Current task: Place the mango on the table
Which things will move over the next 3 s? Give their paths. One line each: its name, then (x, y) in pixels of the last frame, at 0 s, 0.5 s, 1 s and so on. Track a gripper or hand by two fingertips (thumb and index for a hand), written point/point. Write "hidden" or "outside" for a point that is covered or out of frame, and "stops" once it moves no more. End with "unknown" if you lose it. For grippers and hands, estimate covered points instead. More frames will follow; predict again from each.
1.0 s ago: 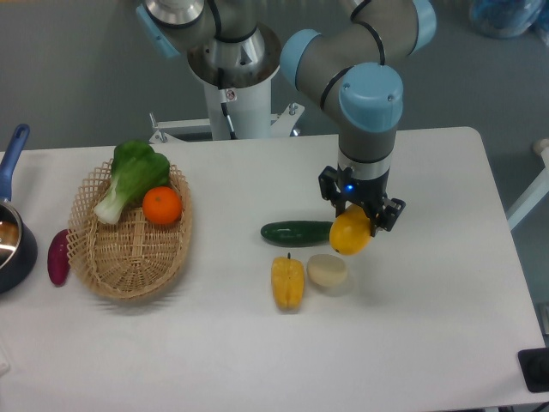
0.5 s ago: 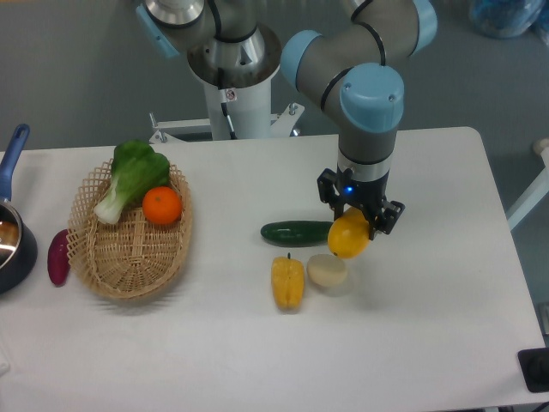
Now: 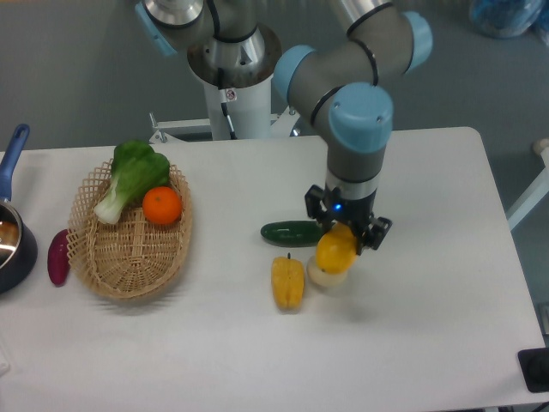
yellow mango: (338, 245) (287, 291) (244, 313) (236, 313) (242, 313) (245, 314) (247, 315)
orange fruit: (162, 206) (162, 206) (162, 206) (162, 206) (162, 206) (162, 206) (163, 218)
human hand: outside outside outside outside outside (143, 385)/(127, 378) (148, 335)/(139, 308)
gripper: (350, 244)/(340, 239) (300, 297)/(290, 292) (249, 316)/(237, 310) (254, 326)/(216, 304) (258, 328)/(216, 306) (311, 288)/(265, 270) (357, 252)/(313, 232)

